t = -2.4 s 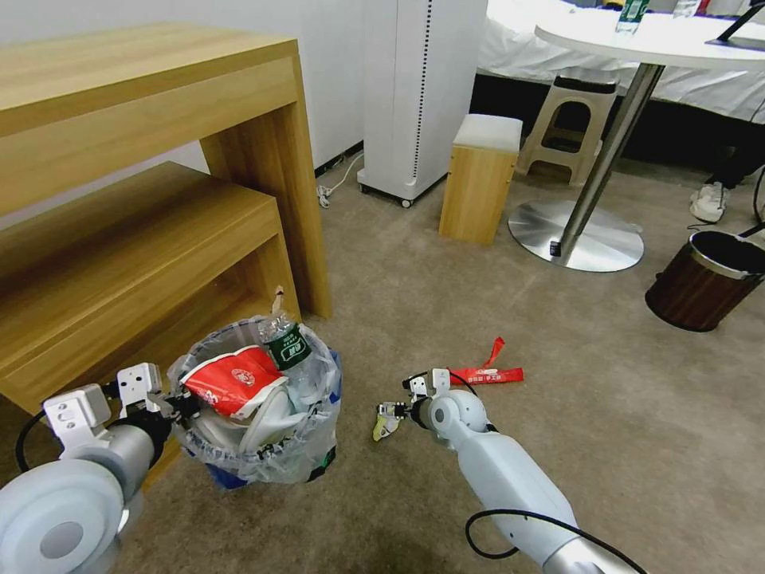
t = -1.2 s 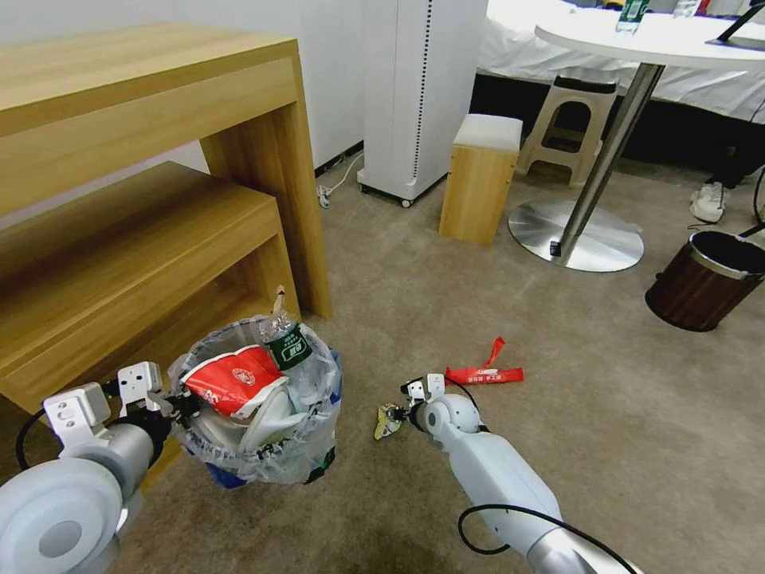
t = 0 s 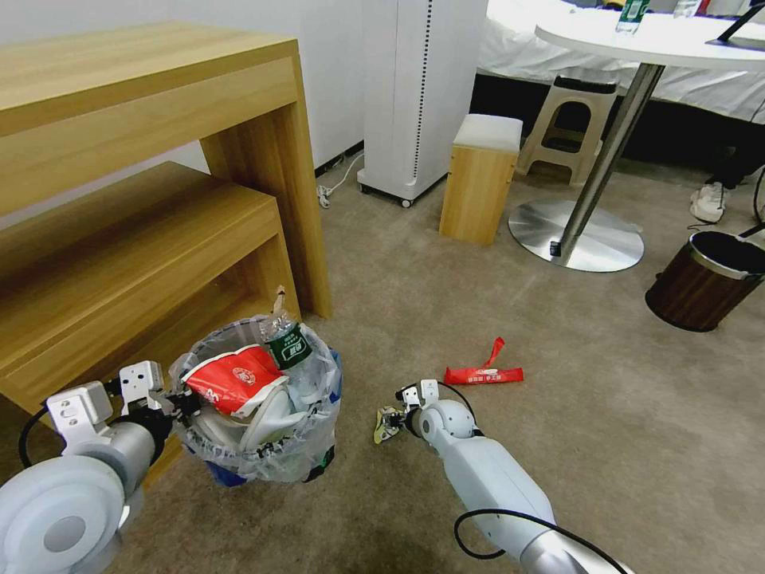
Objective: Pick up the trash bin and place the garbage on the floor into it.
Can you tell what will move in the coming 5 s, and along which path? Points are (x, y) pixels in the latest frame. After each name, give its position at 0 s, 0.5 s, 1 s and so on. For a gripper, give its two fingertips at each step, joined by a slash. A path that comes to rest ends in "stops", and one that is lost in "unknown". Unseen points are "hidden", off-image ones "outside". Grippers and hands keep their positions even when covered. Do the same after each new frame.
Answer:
blue trash bin with plastic liner: (258, 401) (257, 399) (257, 399) (262, 401) (269, 404) (280, 410) (280, 410) (280, 409) (276, 406) (273, 404) (283, 410)
yellow wrapper: (387, 425) (390, 422) (393, 421) (391, 380) (380, 333) (330, 282) (301, 340) (277, 371) (272, 377) (273, 380) (281, 386)
robot's left gripper: (199, 383)/(199, 383) (198, 382)/(199, 382) (198, 382)/(199, 381) (199, 381)/(200, 381) (211, 385)/(211, 385) (221, 391)/(222, 391) (221, 390)/(221, 390) (220, 388)/(221, 388) (219, 387)/(220, 386) (211, 382)/(212, 382) (210, 384)/(210, 384)
robot's right gripper: (405, 418)/(384, 419) (394, 413)/(388, 414) (396, 414)/(396, 414) (391, 389)/(391, 389) (389, 324)/(389, 324) (349, 276)/(349, 276) (312, 350)/(312, 350) (282, 373)/(282, 374) (304, 350)/(298, 381) (411, 250)/(375, 279) (563, 257)/(513, 264)

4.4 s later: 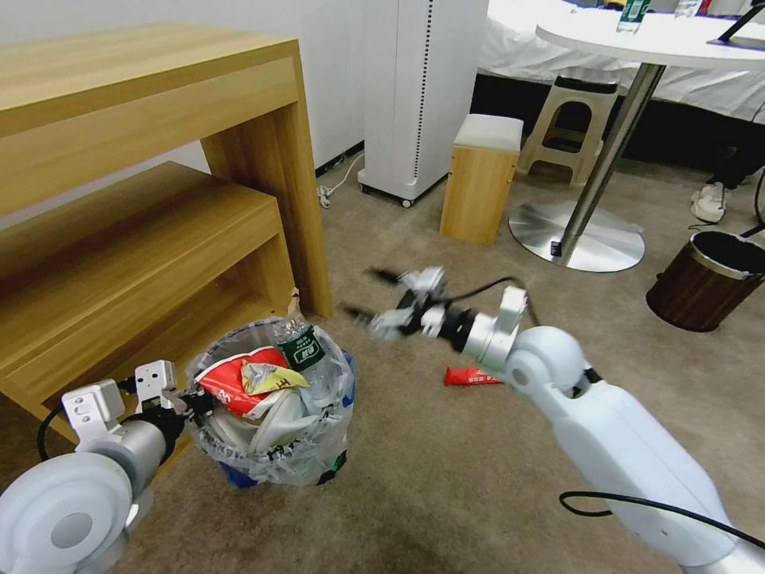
blue trash bin with plastic liner: (271, 403) (281, 409) (285, 412) (270, 405) (270, 407) (273, 407) (267, 402) (266, 401) (268, 402) (270, 404) (275, 409)
yellow wrapper: (271, 379) (279, 385) (283, 389) (271, 383) (273, 384) (275, 384) (269, 381) (268, 380) (270, 380) (272, 382) (276, 388)
red wrapper: (485, 373) (485, 373) (485, 373) (485, 373) (485, 373) (472, 370) (472, 373) (479, 406) (485, 430) stops
robot's left gripper: (213, 383)/(213, 383) (206, 381)/(206, 381) (230, 394)/(230, 394) (210, 387)/(210, 387) (209, 387)/(210, 387) (212, 388)/(213, 387) (205, 383)/(206, 383) (205, 383)/(206, 383) (206, 383)/(207, 383) (210, 385)/(210, 384) (215, 393)/(216, 393)
robot's right gripper: (384, 263)/(353, 297) (540, 250)/(492, 260) (582, 271)/(530, 276) (576, 280)/(525, 285) (573, 284)/(522, 289) (568, 283)/(518, 289) (563, 286)/(513, 292) (561, 287)/(512, 292) (556, 291)/(507, 297) (534, 347)/(494, 370) (496, 389)/(477, 424)

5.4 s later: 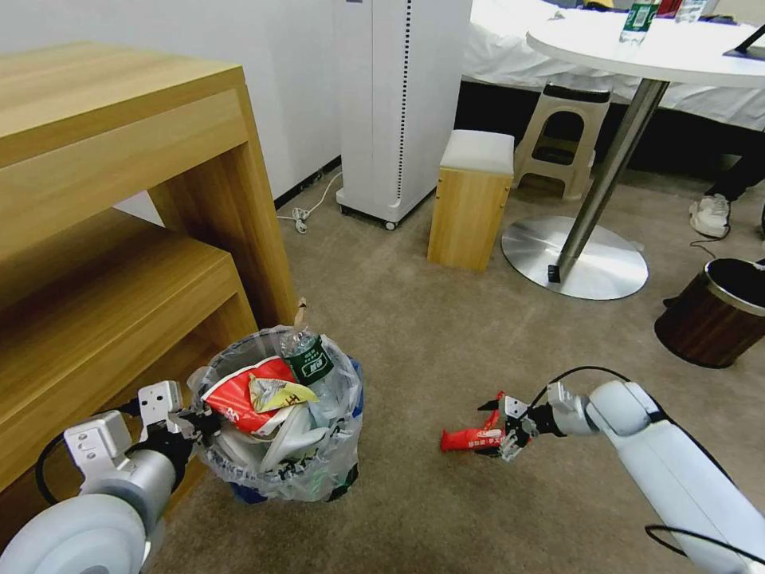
robot's left gripper: (218, 396)/(219, 396) (222, 397)/(223, 397) (222, 393)/(223, 393) (223, 388)/(224, 388) (224, 385)/(224, 385) stops
robot's right gripper: (481, 411)/(479, 453) (473, 406)/(477, 446) (438, 416)/(435, 454) (438, 428)/(434, 465) (439, 431)/(436, 469) (442, 431)/(440, 469) (444, 431)/(442, 469) (445, 430)/(443, 468) (456, 422)/(455, 461) (462, 428)/(462, 467) (465, 432)/(464, 470)

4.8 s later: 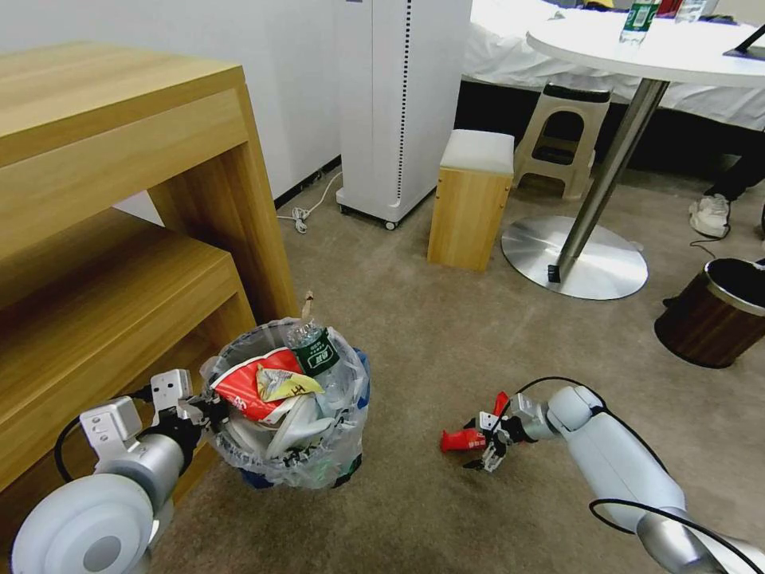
blue trash bin with plastic liner: (287, 404) (289, 405) (290, 404) (290, 403) (288, 401) (288, 402) (287, 401) (294, 411) (301, 422) (307, 430) (309, 429)
yellow wrapper: (288, 384) (290, 385) (291, 385) (292, 384) (289, 381) (290, 383) (288, 381) (294, 390) (301, 399) (306, 405) (308, 398)
red wrapper: (486, 435) (484, 436) (486, 438) (488, 440) (490, 442) (493, 445) (485, 414) (445, 368) (405, 322) (366, 293) (331, 330)
robot's left gripper: (228, 385)/(229, 385) (229, 386)/(230, 386) (231, 386)/(232, 385) (232, 384)/(233, 384) (230, 383)/(231, 383) (231, 384)/(231, 384) (229, 383)/(230, 383) (233, 391)/(233, 391) (237, 400)/(237, 400) (255, 408)/(256, 407) (249, 403)/(250, 403)
robot's right gripper: (467, 429)/(467, 468) (463, 432)/(462, 470) (460, 432)/(458, 470) (477, 435)/(477, 474) (480, 437)/(479, 465) (485, 443)/(484, 451) (474, 414)/(474, 414) (410, 327)/(410, 327) (386, 301)/(386, 301) (339, 300)/(339, 300) (299, 347)/(299, 348)

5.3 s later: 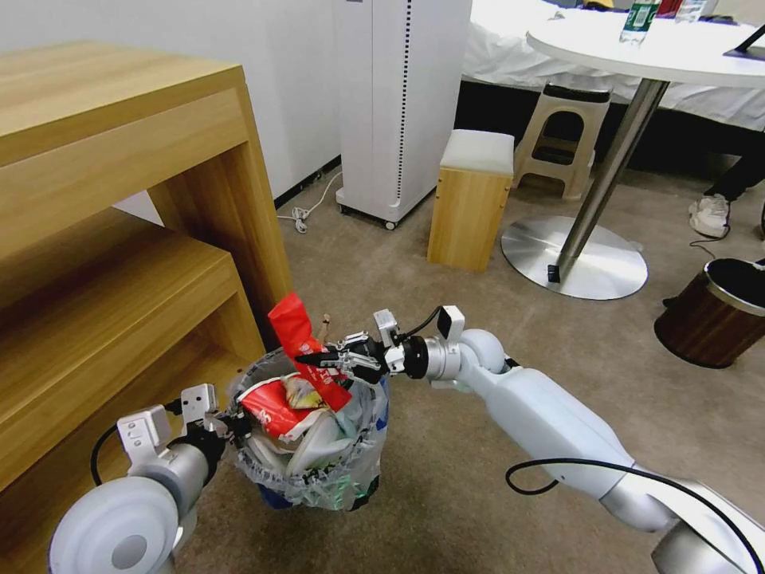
blue trash bin with plastic liner: (310, 428) (305, 422) (294, 417) (272, 422) (264, 436) (261, 451) stops
red wrapper: (310, 353) (307, 377) (298, 389) (275, 388) (260, 398) (246, 410) (248, 415) stops
robot's left gripper: (252, 403)/(252, 403) (247, 401)/(247, 401) (239, 398)/(239, 398) (212, 407)/(213, 407) (190, 430)/(190, 429) (201, 453)/(201, 453) (204, 465)/(204, 464) (186, 457)/(207, 440) (156, 466)/(216, 437) (206, 377)/(272, 387) (172, 363)/(241, 370)
robot's right gripper: (300, 360)/(300, 361) (304, 366)/(308, 383) (339, 307)/(340, 345) (478, 224)/(443, 254) (612, 237)/(558, 246) (629, 247)/(571, 253) (623, 249)/(565, 256) (620, 252)/(562, 258) (652, 267)/(585, 269) (693, 327)/(616, 322) (696, 329)/(620, 330)

